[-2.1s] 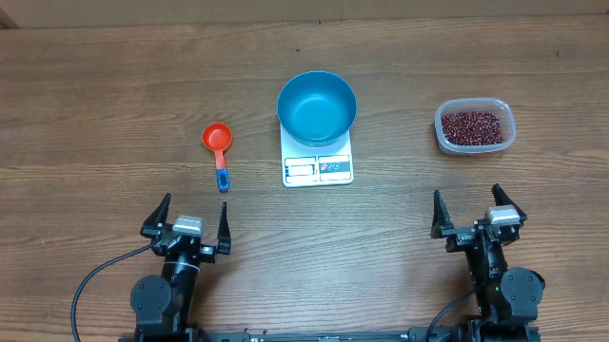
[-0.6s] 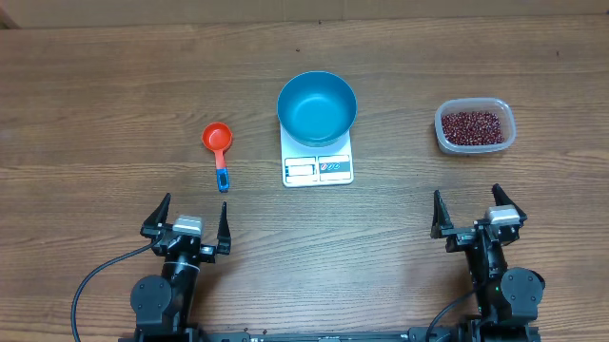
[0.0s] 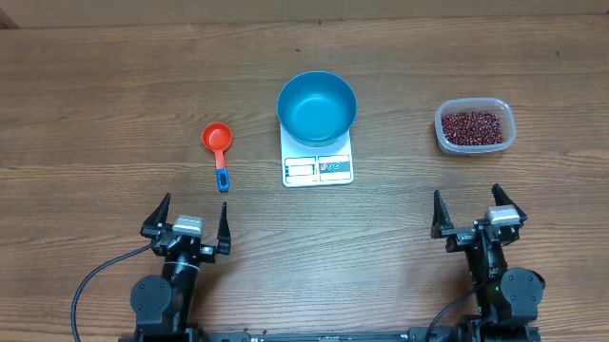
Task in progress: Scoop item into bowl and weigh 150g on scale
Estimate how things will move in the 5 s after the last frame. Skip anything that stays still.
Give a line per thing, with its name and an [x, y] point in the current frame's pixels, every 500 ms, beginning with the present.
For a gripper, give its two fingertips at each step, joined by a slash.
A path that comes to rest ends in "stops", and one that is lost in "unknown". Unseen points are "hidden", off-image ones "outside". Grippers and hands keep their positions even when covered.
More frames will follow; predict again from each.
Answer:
robot's left gripper: [172, 196]/[224, 204] [171, 197]/[223, 205] [148, 203]/[208, 209] [134, 188]/[198, 194] [142, 152]/[201, 157] [158, 138]/[210, 140] [174, 136]/[221, 136] [184, 144]/[227, 144] [184, 142]/[226, 143] [181, 133]/[223, 134] [179, 131]/[220, 132]

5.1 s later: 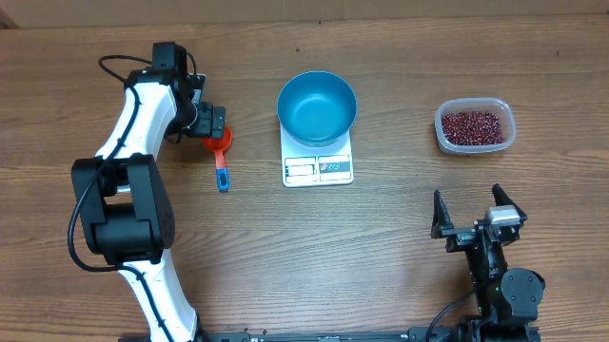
red scoop with blue handle tip: [219, 151] [219, 151] [220, 152] [219, 152] [219, 152] [219, 152] [219, 154] [213, 148] [207, 141] [202, 135] [266, 143]
robot's left gripper: [179, 131]/[220, 132] [181, 136]/[222, 137] [183, 142]/[223, 143] [183, 142]/[223, 143] [188, 142]/[218, 143] [203, 141]/[203, 141] [203, 143]/[203, 143] [185, 105]/[185, 105] [160, 119]/[160, 118] [177, 156]/[177, 155] [230, 163]/[230, 163]

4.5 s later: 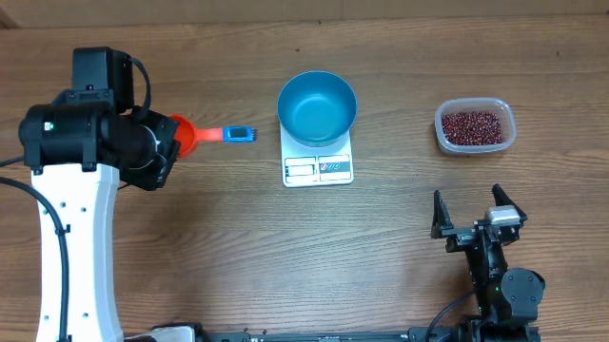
red scoop with blue handle tip: [202, 135] [266, 143] [298, 148] [310, 151] [313, 153] [314, 154] [318, 149] [329, 139] [339, 141] [345, 142] [350, 142]
robot's left gripper: [177, 156]/[177, 155] [230, 163]/[230, 163] [274, 162]/[274, 162] [277, 164]/[277, 163] [278, 163]/[278, 163] [280, 164]/[280, 163] [281, 162]/[282, 162] [295, 147]/[295, 147] [310, 154]/[311, 153] [316, 156]/[316, 156] [321, 156]/[321, 156]
robot's right gripper: [438, 193]/[491, 186] [438, 193]/[491, 186] [438, 193]/[491, 186] [438, 193]/[492, 186] [410, 209]/[454, 188] [416, 198]/[457, 179] [396, 161]/[423, 154] [390, 140]/[401, 161] [363, 142]/[373, 153] [363, 144]/[370, 151] [363, 148]/[367, 152]

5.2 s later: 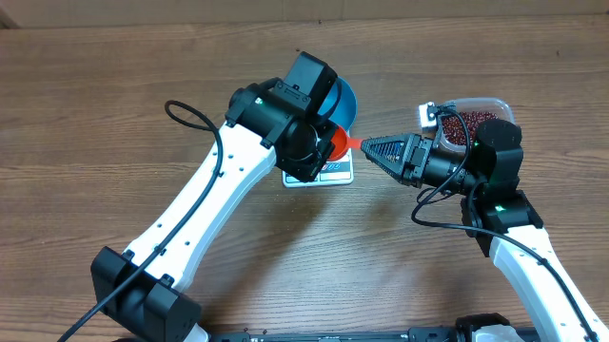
red scoop with blue handle tip: [353, 143] [353, 143] [353, 143] [354, 144] [372, 153] [401, 167] [419, 176] [426, 179] [429, 178] stops
robot's left gripper: [324, 159]/[325, 159] [325, 160]/[325, 160] [325, 160]/[325, 160] [323, 165]/[328, 156] [292, 177]/[329, 140] [271, 154]/[319, 145] [269, 147]/[298, 147] [284, 141]/[284, 141] [296, 137]/[297, 137] [304, 158]/[304, 158] [316, 172]/[316, 172]
robot's right gripper: [363, 147]/[367, 151] [366, 144]/[368, 147] [368, 144]/[369, 145] [369, 143]/[369, 143] [373, 154]/[373, 154] [406, 166]/[406, 166] [427, 174]/[427, 174] [432, 179]/[432, 179] [435, 176]/[435, 176] stops

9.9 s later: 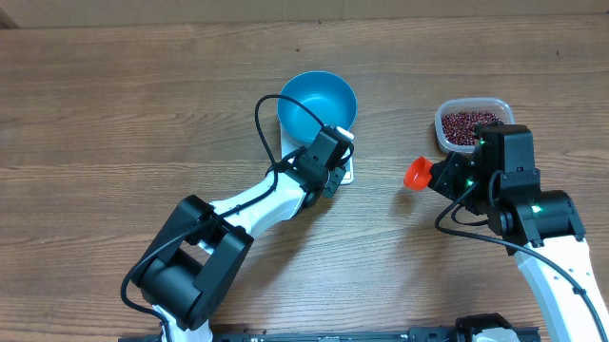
red scoop with blue handle tip: [429, 173] [428, 173] [428, 173] [428, 173] [428, 173] [428, 173] [441, 151] [499, 125] [524, 114] [513, 116] [504, 122]
robot's left gripper: [323, 164]/[323, 164] [321, 174]/[321, 174] [298, 166]/[332, 187] [239, 159]/[288, 180] stops
robot's right gripper: [435, 172]/[435, 172] [435, 172]/[435, 172] [435, 172]/[435, 172] [435, 172]/[435, 172] [435, 172]/[435, 172] [435, 172]/[435, 172] [440, 156]/[440, 156] [502, 111]/[502, 111] [526, 107]/[526, 107] [514, 107]/[514, 107] [506, 115]/[506, 115]

